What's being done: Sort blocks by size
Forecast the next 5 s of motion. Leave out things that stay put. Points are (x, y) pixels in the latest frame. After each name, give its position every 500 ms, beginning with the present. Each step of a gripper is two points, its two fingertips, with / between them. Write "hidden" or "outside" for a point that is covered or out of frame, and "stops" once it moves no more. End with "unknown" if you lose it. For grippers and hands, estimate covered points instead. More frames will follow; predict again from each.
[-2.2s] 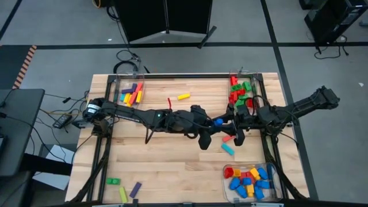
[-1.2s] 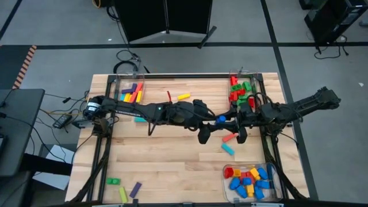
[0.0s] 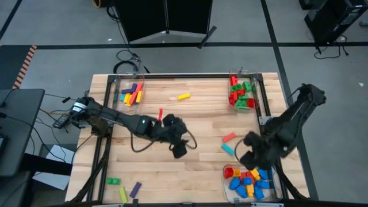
red bar block: (229, 137) (229, 137) (229, 137) (229, 137) (229, 137) (229, 137) (229, 137) hidden hidden (217, 127) (210, 117)
robot's left gripper: (185, 131)/(189, 140) (180, 149)/(182, 158) (177, 158)/(178, 168) (176, 159)/(177, 169) (182, 143)/(185, 152) (187, 133)/(192, 140) (182, 134)/(188, 141) (182, 133)/(188, 139) (182, 133)/(188, 139) (183, 127)/(190, 133) (196, 115)/(202, 119)
robot's right gripper: (246, 158)/(250, 154) (258, 181)/(264, 178) (254, 188)/(260, 185) (253, 188)/(262, 184) (238, 152)/(244, 146) (234, 136)/(235, 127) (233, 138)/(231, 130) (233, 140)/(230, 133) (231, 139)/(230, 135) (226, 137)/(226, 133) (210, 122)/(211, 118)

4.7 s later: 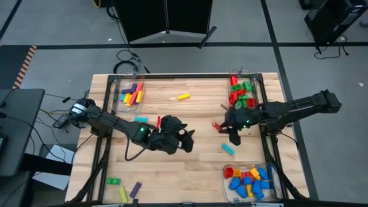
red bar block: (217, 127) (207, 113) (200, 108) hidden (197, 102) hidden (144, 81) (133, 98) (132, 101) (135, 105) (135, 105)
robot's left gripper: (187, 124)/(194, 129) (198, 110)/(205, 114) (197, 102)/(203, 105) (198, 99)/(201, 101) (198, 98)/(200, 99) (182, 86)/(183, 87) (144, 80)/(145, 81) (131, 88)/(133, 88) (130, 94)/(134, 95) (134, 87)/(138, 88) (149, 73)/(156, 78)
robot's right gripper: (220, 133)/(220, 129) (207, 118)/(208, 114) (201, 115)/(201, 110) (198, 109)/(199, 105) (198, 110)/(199, 105) (200, 107)/(204, 98) (200, 102)/(206, 95) stops

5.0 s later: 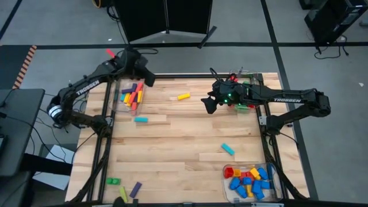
yellow bar block: (183, 97) (183, 97) hidden hidden hidden (183, 94) (177, 87) (162, 77) (143, 92) (134, 100) (135, 100)
robot's left gripper: (149, 73)/(156, 78) (168, 66)/(173, 75) (185, 85)/(189, 92) (183, 93)/(186, 100) (180, 95)/(182, 99) (179, 95)/(180, 97) (177, 89)/(178, 92) (158, 77)/(160, 78) (132, 91)/(135, 92) (127, 93)/(133, 95) (132, 76)/(138, 79)
robot's right gripper: (201, 100)/(208, 94) (201, 101)/(207, 95) (201, 102)/(207, 96) (201, 105)/(207, 99) (201, 105)/(207, 99) (200, 106)/(207, 100) (201, 107)/(207, 101) (201, 106)/(207, 100) (201, 106)/(207, 100) (201, 106)/(207, 100) (202, 109)/(208, 102)

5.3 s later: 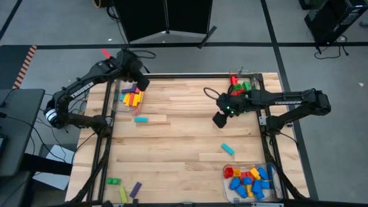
teal bar block: (228, 149) (228, 149) (228, 149) (227, 148) (224, 145) (218, 133) (203, 100) (197, 83) (197, 80) stops
robot's left gripper: (141, 75)/(146, 79) (153, 70)/(158, 75) (153, 68)/(158, 74) (153, 68)/(158, 74) (153, 68)/(158, 74) (155, 63)/(161, 69) (163, 63)/(167, 69) (181, 76)/(184, 84) (189, 80)/(195, 88) (192, 80)/(197, 87) (195, 77)/(200, 83)
robot's right gripper: (213, 117)/(219, 110) (228, 139)/(234, 132) (225, 147)/(231, 139) (224, 155)/(229, 147) (223, 152)/(225, 149) (215, 133)/(218, 131) (195, 97)/(198, 95) (196, 82)/(198, 80) (196, 78)/(198, 75) (193, 79)/(195, 76) (193, 80)/(195, 77)

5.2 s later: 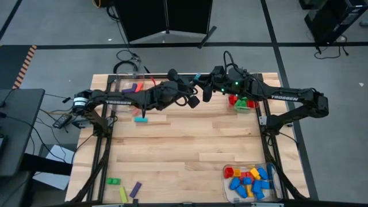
teal bar block: (195, 80) (188, 75) (148, 71) (134, 76) hidden hidden (133, 95) stops
robot's left gripper: (196, 78)/(198, 81) (192, 77)/(194, 78) (145, 68)/(147, 69) (129, 91)/(131, 91) (127, 92)/(135, 94) (128, 88)/(136, 91) (130, 101)/(138, 103) (139, 131)/(148, 133) (133, 161)/(142, 164) (136, 183)/(145, 186) (131, 194)/(140, 197)
robot's right gripper: (193, 80)/(195, 77) (194, 81)/(197, 76) (204, 82)/(209, 76) (203, 82)/(208, 77) (203, 81)/(208, 77) (203, 82)/(208, 78) (205, 92)/(210, 87) (205, 103)/(208, 97) (204, 108)/(207, 101) stops

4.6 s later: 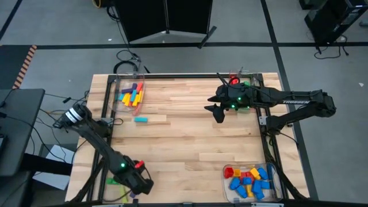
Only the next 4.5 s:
purple bar block: (136, 190) hidden hidden hidden hidden hidden hidden (127, 97) stops
robot's left gripper: (133, 186)/(142, 190) (131, 194)/(139, 198) (131, 192)/(134, 193) (139, 174)/(142, 175) (137, 131)/(141, 132) (128, 99)/(131, 100) (128, 96)/(131, 97) (126, 94)/(131, 96) (126, 90)/(132, 93) (142, 91)/(147, 95)
robot's right gripper: (204, 108)/(207, 101) (204, 108)/(207, 101) (204, 108)/(207, 101) (204, 108)/(207, 100) (202, 106)/(205, 99) (201, 102)/(204, 95) (200, 98)/(204, 91) stops

